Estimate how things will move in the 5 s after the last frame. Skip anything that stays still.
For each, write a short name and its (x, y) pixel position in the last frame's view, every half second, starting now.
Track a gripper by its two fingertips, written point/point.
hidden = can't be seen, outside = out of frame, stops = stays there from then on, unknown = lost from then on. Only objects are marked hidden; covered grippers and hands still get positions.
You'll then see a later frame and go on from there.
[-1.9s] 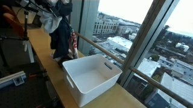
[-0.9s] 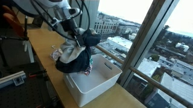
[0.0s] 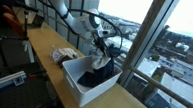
dark navy garment: (100, 73) (93, 70) (78, 67) (83, 72) (89, 74) (93, 76) stops
light grey cloth: (100, 58) (87, 56) (69, 54) (74, 63) (80, 68) (81, 74) (78, 75) stops
colourful printed cloth: (112, 70) (105, 70) (90, 68) (93, 74) (96, 74) hidden (90, 69) stops
brown plush animal: (65, 61) (65, 61) (64, 60) (64, 60) (64, 60) (64, 60) (64, 60) (64, 60) (64, 60) (64, 61) (65, 56)
gripper: (104, 59)/(104, 59) (90, 58)/(90, 58) (75, 57)/(75, 57) (81, 65)/(81, 65) (87, 64)/(85, 64) (88, 51)/(83, 51) (74, 36)/(70, 36) (73, 49)/(68, 48) (71, 59)/(67, 56) (71, 64)/(68, 61) (69, 63)/(67, 62)

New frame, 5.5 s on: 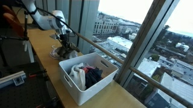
brown plush animal: (67, 50) (79, 41) (90, 31) (95, 26) (93, 34) (89, 54) (92, 79) (86, 84) stops
cream towel: (69, 53) (78, 50) (87, 47) (91, 48) (89, 56) (85, 68) (82, 67) stops
gripper: (68, 52)/(67, 51) (78, 41)/(77, 41) (90, 34)/(90, 34) (95, 29)/(95, 29) (93, 36)/(93, 37) (90, 54)/(88, 53) (87, 35)/(84, 37) (70, 32)/(66, 32) (68, 44)/(63, 41) (66, 56)/(62, 53) (66, 54)/(63, 53)

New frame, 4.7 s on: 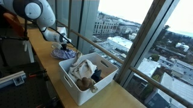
light grey cloth: (77, 77) (77, 77) (77, 77) (77, 77) (77, 77) (77, 77) (77, 77) (77, 77) (77, 77) (77, 77) (75, 81)
brown plush animal: (86, 84) (86, 84) (86, 84) (86, 84) (86, 84) (86, 84) (86, 84) (86, 84) (86, 84) (86, 84) (86, 91)
cream towel: (82, 67) (82, 67) (82, 67) (82, 67) (82, 67) (82, 67) (82, 67) (82, 67) (82, 68) (81, 69) (81, 74)
purple patterned cloth: (63, 54) (64, 53) (66, 47) (75, 41) (82, 42) (88, 49) (89, 59) (92, 64) (93, 61) (88, 60) (88, 63)
gripper: (67, 56)/(62, 53) (66, 53)/(64, 52) (68, 45)/(68, 45) (77, 37)/(77, 37) (86, 36)/(86, 36) (95, 42)/(95, 42) (89, 51)/(89, 51) (97, 56)/(97, 56) (95, 54)/(95, 54) (85, 55)/(85, 55) (88, 58)/(88, 58)

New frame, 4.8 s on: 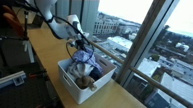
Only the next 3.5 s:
white plastic basket: (86, 76) (89, 85) (89, 86) (89, 86) (86, 85) (83, 83) (80, 81) (80, 80)
dark navy garment: (93, 75) (97, 88) (97, 89) (97, 89) (95, 88) (92, 85) (90, 82) (90, 82)
light grey cloth: (76, 76) (75, 88) (75, 89) (75, 89) (73, 88) (70, 85) (68, 83) (67, 83)
colourful printed cloth: (100, 73) (105, 88) (105, 89) (105, 89) (102, 87) (99, 84) (97, 81) (96, 80)
brown plush animal: (85, 83) (87, 101) (87, 102) (87, 102) (85, 100) (83, 96) (80, 93) (80, 92)
cream towel: (81, 69) (83, 80) (83, 81) (82, 83) (80, 83) (77, 80) (74, 78) (74, 78)
purple patterned cloth: (87, 60) (90, 67) (90, 64) (88, 70) (84, 73) (81, 72) (78, 69) (78, 69)
gripper: (86, 56)/(86, 56) (90, 63)/(90, 63) (91, 59)/(91, 59) (93, 65)/(93, 65) (87, 79)/(87, 78) (86, 79)/(85, 76) (78, 59)/(76, 56) (68, 42)/(66, 41)

